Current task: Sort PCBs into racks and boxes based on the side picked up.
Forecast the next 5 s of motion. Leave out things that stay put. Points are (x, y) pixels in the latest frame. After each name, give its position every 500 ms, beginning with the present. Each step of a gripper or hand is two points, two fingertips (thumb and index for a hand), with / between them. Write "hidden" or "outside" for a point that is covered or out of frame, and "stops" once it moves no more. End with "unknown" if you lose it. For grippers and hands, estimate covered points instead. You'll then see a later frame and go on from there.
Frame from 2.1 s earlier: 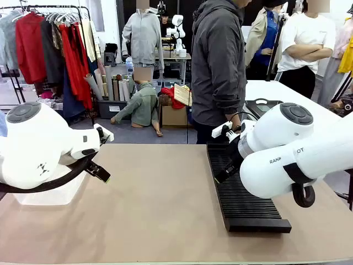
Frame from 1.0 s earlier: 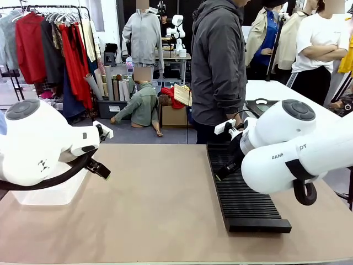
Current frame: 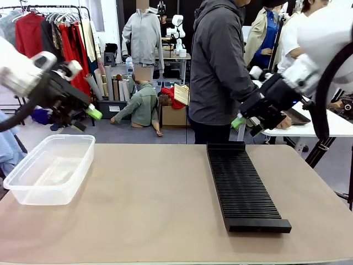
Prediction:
dark serving tray: (276, 113) (268, 107) (250, 103) (218, 109) (178, 121) (163, 130) stops
green circuit board: hidden hidden (247, 107) (206, 113) (164, 123) (148, 131) (151, 130) (153, 122) (154, 121) (153, 125) (150, 126)
green circuit board: hidden hidden (247, 99) (224, 107) (193, 120) (180, 128) (181, 129) (180, 129) stops
hand on the left: (287, 119)/(289, 126) (274, 111)/(274, 118) (236, 108)/(234, 113) (185, 110)/(182, 115) (151, 116)/(143, 121) (154, 123)/(137, 127) (152, 124)/(140, 125) (153, 114)/(150, 115) (155, 111)/(153, 114) (155, 115)/(151, 118) (153, 116)/(148, 119)
hand on the right: outside (254, 95)/(259, 93) (250, 91)/(255, 92) (238, 100)/(242, 103) (212, 117)/(216, 122) (198, 126)/(203, 132) (197, 127)/(204, 132) (193, 126)/(202, 132) stops
robot's left gripper: (102, 122)/(87, 132) (64, 101)/(59, 121) (32, 95)/(34, 117) (35, 100)/(35, 120) (33, 99)/(35, 120) (33, 99)/(35, 120) (33, 99)/(35, 120) (33, 99)/(35, 120) (33, 99)/(35, 120) (33, 99)/(35, 120) (37, 101)/(38, 121)
robot's right gripper: (251, 136)/(234, 128) (275, 127)/(277, 103) (296, 128)/(305, 100) (291, 127)/(300, 99) stops

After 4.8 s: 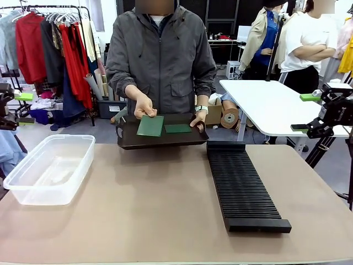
green circuit board: (151, 126) (149, 126) (147, 130) (143, 131) (136, 131) (134, 135) (135, 140) (136, 141) (137, 137) stops
hand on the left: (153, 116)/(149, 119) (152, 116)/(148, 119) (150, 120)/(145, 123) (145, 121)/(140, 123) (139, 121)/(134, 123) (137, 125)/(132, 127) (137, 129)/(132, 131) (138, 131)/(133, 132) (138, 128)/(133, 129) stops
robot's left gripper: (33, 99)/(35, 120) (57, 103)/(57, 123) (90, 108)/(89, 126) (114, 119)/(114, 137) (124, 120)/(125, 140) (133, 119)/(136, 139) (135, 122)/(137, 141) (137, 129)/(138, 144) (139, 133)/(140, 139) (139, 135)/(139, 136) (139, 136)/(139, 137)

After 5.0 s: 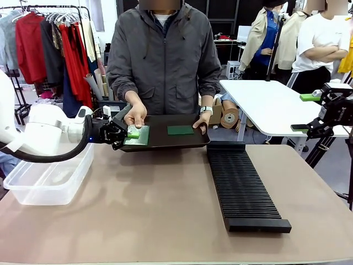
green circuit board: (137, 135) (137, 135) (137, 135) (136, 135) (135, 135) (112, 136) (76, 138) (56, 142) (50, 148) (54, 157) (63, 165)
green circuit board: (180, 130) (179, 130) (178, 129) (179, 126) (179, 126) (182, 126) (185, 128) (184, 128) (184, 127) (184, 124) (178, 122)
hand on the left: (138, 127)/(133, 129) (138, 126)/(132, 128) (126, 121)/(117, 123) (123, 123)/(118, 125) (123, 123)/(118, 126) (125, 124)/(120, 126) (128, 126)/(122, 128) (129, 126)/(123, 128) (131, 121)/(125, 124) (131, 120)/(125, 123) (124, 124)/(118, 126)
hand on the right: (194, 127)/(203, 132) (192, 126)/(201, 132) (191, 125)/(201, 131) (192, 123)/(201, 128) (193, 123)/(202, 127) (196, 121)/(205, 122) (201, 118)/(209, 116) (182, 120)/(191, 123) (176, 120)/(188, 126) (178, 120)/(195, 125) (176, 118)/(186, 122)
robot's left gripper: (139, 136)/(139, 137) (139, 136)/(139, 137) (139, 136)/(139, 137) (139, 136)/(139, 137) (139, 136)/(139, 137) (122, 136)/(122, 136) (80, 141)/(79, 141) (56, 143)/(56, 143) (49, 150)/(49, 151) (56, 159)/(56, 159) (66, 167)/(65, 168)

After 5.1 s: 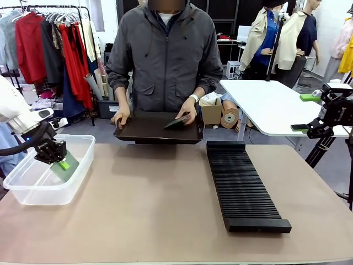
dark serving tray: (159, 128) (155, 129) (154, 129) (154, 130) (154, 129) (155, 129) (156, 129) (153, 128) stops
green circuit board: (65, 166) (65, 178) (63, 181) stops
green circuit board: (176, 122) (175, 126) (174, 127) (172, 123) (167, 114) (163, 114) (159, 120) (160, 125) (161, 124) (161, 125) (164, 126)
hand on the left: (122, 125)/(117, 127) (117, 127)/(112, 129) (116, 128)/(111, 129) (116, 127)/(111, 129) (116, 126)/(111, 128) (118, 126)/(112, 128) (119, 125)/(114, 127) (115, 126)/(110, 128) stops
hand on the right: (176, 118)/(184, 121) (174, 120)/(177, 123) (174, 120)/(177, 123) (173, 116)/(176, 119) (168, 108)/(172, 110) (164, 107)/(166, 110) (160, 113)/(163, 116) (160, 118)/(163, 121) (160, 116)/(164, 119) (160, 118)/(164, 121) (162, 118)/(166, 121)
robot's left gripper: (67, 169)/(66, 169) (71, 165)/(62, 169) (70, 154)/(53, 161) (65, 145)/(46, 152) (66, 145)/(46, 151) (68, 143)/(49, 151) (68, 121)/(57, 136) (70, 103)/(70, 125) (72, 104)/(74, 126) stops

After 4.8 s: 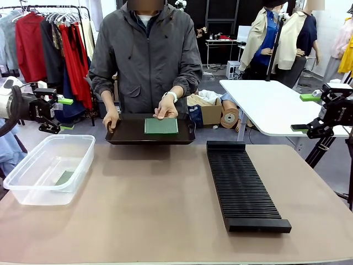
dark serving tray: (150, 129) (154, 129) (157, 130) stops
green circuit board: (161, 126) (167, 126) (174, 126) (176, 126) (178, 126) (179, 127) (179, 127) (179, 128) (179, 129) stops
hand on the left: (113, 128)/(107, 129) (116, 127)/(110, 129) (119, 126)/(113, 129) stops
hand on the right: (160, 118)/(164, 121) (166, 118)/(170, 121) (172, 118)/(176, 121) (174, 119)/(178, 121) (176, 118)/(180, 121) (177, 119)/(180, 122) (178, 120)/(181, 122) (178, 120)/(181, 123) (177, 122)/(181, 124) stops
robot's right gripper: (292, 128)/(301, 99) (277, 135)/(281, 110) (259, 140)/(261, 119) (243, 140)/(245, 120) (230, 138)/(232, 118) (219, 137)/(220, 119) (206, 140)/(206, 122) (195, 139)/(196, 121) (190, 138)/(191, 120) (188, 135)/(190, 118) (185, 134)/(186, 122)

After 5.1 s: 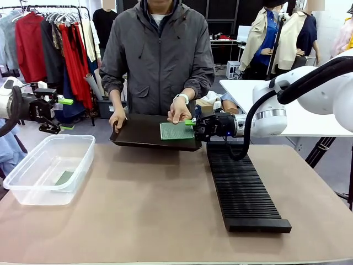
green circuit board: (177, 131) (176, 130) (176, 131) (177, 131) (177, 131) (177, 131) (177, 131) (177, 131) (184, 129) (198, 129) (219, 131)
hand on the right: (175, 123)/(179, 126) (175, 123)/(179, 126) (175, 124)/(179, 126) (175, 124)/(179, 126) (175, 124)/(179, 126) (172, 119)/(168, 122) (195, 123)/(197, 128) (194, 121)/(197, 126) (193, 121)/(196, 126) (194, 122)/(198, 127) (200, 124)/(201, 130)
robot's right gripper: (184, 133)/(185, 123) (181, 129)/(181, 128) (181, 129)/(181, 129) (181, 129)/(181, 129) (181, 129)/(181, 129) (181, 129)/(181, 129) (181, 129)/(181, 129) (181, 129)/(181, 129) (183, 129)/(183, 129) (202, 125)/(202, 124) (223, 127)/(223, 127)

